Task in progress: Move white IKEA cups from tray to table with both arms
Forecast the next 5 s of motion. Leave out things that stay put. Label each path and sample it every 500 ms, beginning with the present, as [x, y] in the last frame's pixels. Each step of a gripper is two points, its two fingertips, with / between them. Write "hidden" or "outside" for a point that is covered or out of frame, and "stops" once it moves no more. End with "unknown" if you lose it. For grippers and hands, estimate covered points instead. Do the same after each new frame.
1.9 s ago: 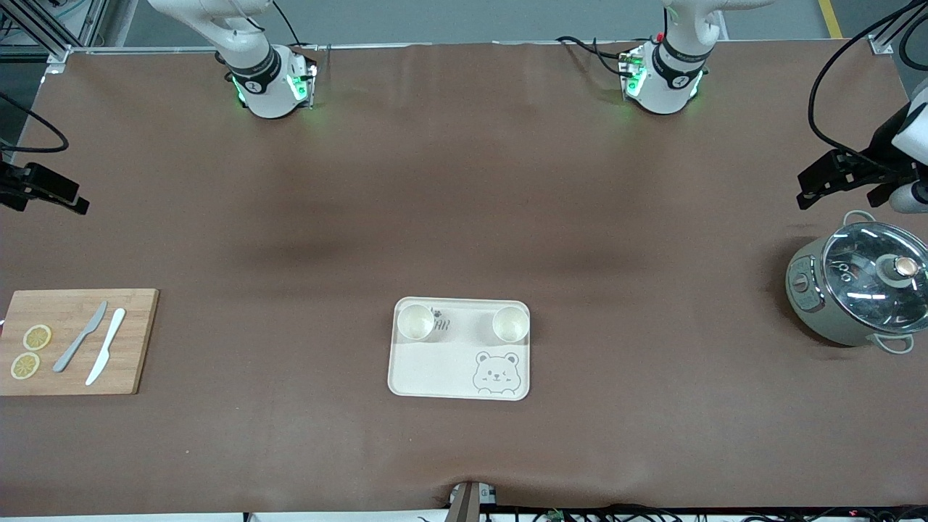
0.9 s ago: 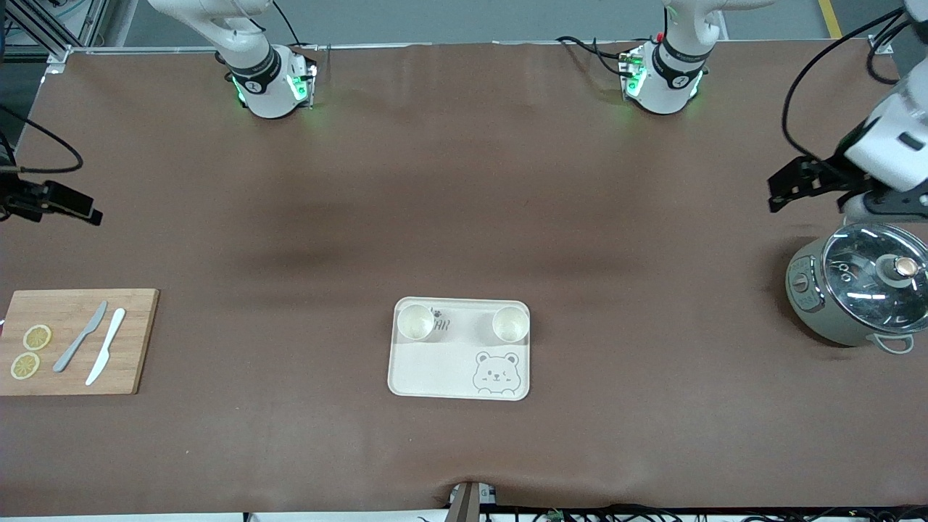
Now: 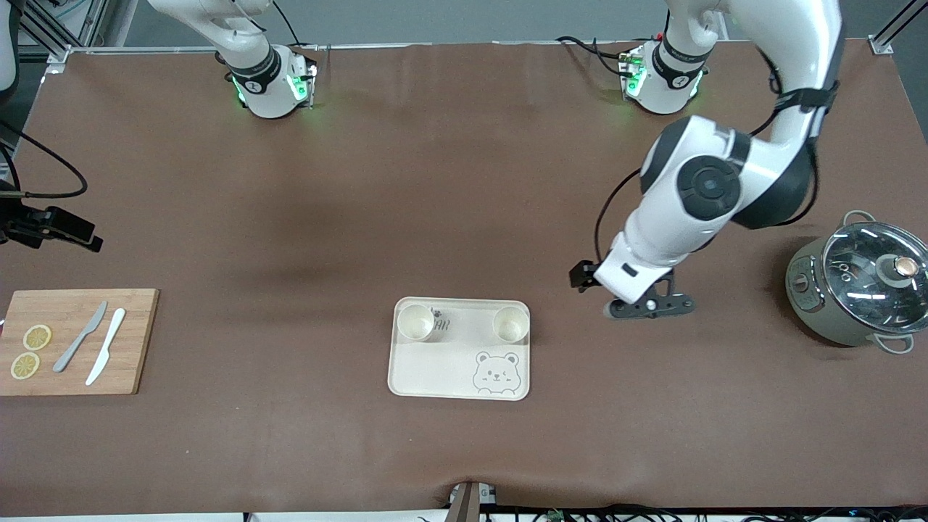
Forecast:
white cup: [416, 322] [416, 322] [416, 322] [416, 322] [416, 322] [416, 322] [416, 322] [416, 322] [416, 322] [406, 324] [394, 327]
white cup: [510, 323] [510, 323] [510, 323] [510, 323] [508, 320] [509, 321] [528, 327] [599, 314] [651, 304] [664, 302] [671, 300]
robot's left gripper: [579, 289]/[626, 285] [538, 310]/[581, 306] [513, 321]/[545, 320] [510, 318]/[531, 317] [520, 319]/[521, 319] [521, 322]/[522, 322] [543, 324]/[545, 324] [614, 311]/[615, 310] [665, 298]/[666, 298] [681, 290]/[682, 289] [686, 292]/[688, 291]
robot's right gripper: [43, 244]/[98, 247] [67, 276]/[119, 279] [124, 301]/[167, 304] [173, 328]/[214, 333] [242, 334]/[280, 346] [295, 316]/[328, 337] [353, 293]/[385, 316] [382, 293]/[408, 315] [393, 303]/[409, 318] [401, 309]/[408, 315] [404, 315]/[405, 316]

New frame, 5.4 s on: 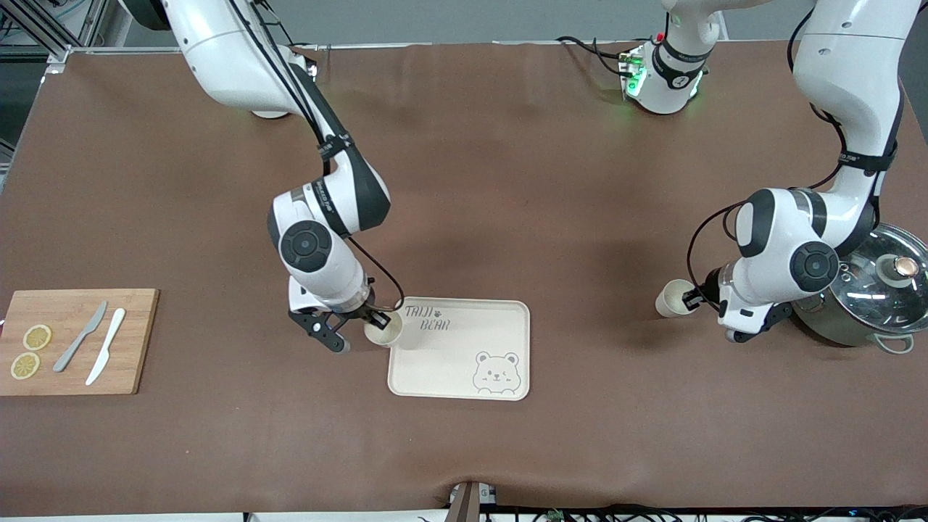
white cup: [384, 329] [297, 312] [225, 297] [210, 283] [216, 276] [209, 276] stops
robot's left gripper: [687, 296]/[694, 291] [678, 300]/[712, 282] [684, 287]/[724, 268] [707, 281]/[753, 264] [728, 263]/[778, 248] [735, 257]/[787, 243] [742, 243]/[796, 229] [744, 225]/[802, 217] [753, 229]/[812, 222] [778, 220]/[840, 215] [792, 213]/[856, 207]
robot's right gripper: [371, 318]/[372, 318] [289, 306]/[290, 306] [198, 295]/[199, 295] [192, 280]/[193, 280] [203, 275]/[204, 275] [189, 278]/[190, 278] [179, 275]/[200, 275] [141, 311]/[187, 301] [87, 272]/[142, 258] [45, 212]/[103, 201] [44, 203]/[102, 192]

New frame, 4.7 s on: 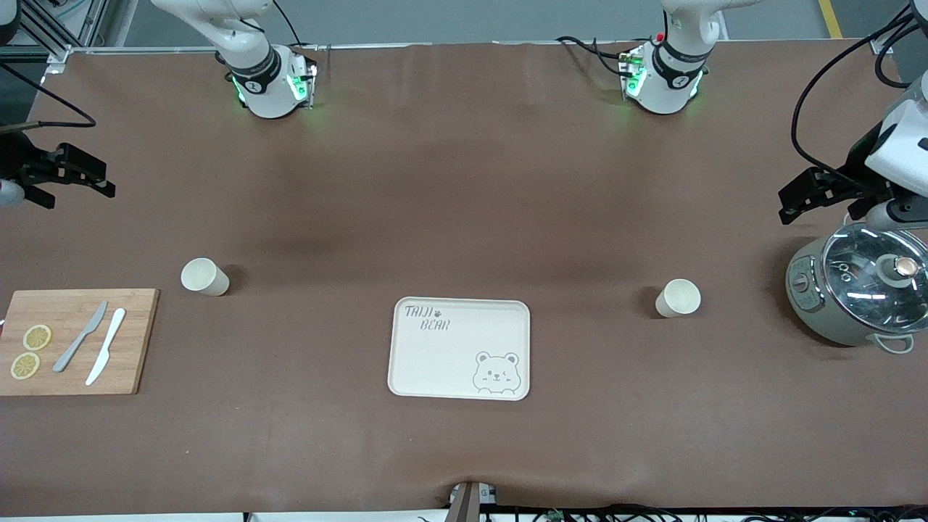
robot's left gripper: [785, 219]/[848, 215] [800, 206]/[864, 199] [800, 201]/[864, 193] [800, 201]/[863, 193] [805, 201]/[868, 193] [804, 200]/[867, 192] [799, 186]/[862, 182] [803, 159]/[867, 155] stops
robot's right gripper: [56, 203]/[112, 192] [42, 203]/[101, 192] [42, 205]/[100, 194] [41, 205]/[99, 195] [41, 205]/[99, 195] [33, 202]/[91, 197] [38, 197]/[95, 201] [37, 197]/[94, 201] [15, 194]/[75, 199] [4, 184]/[66, 189] [3, 180]/[65, 184]

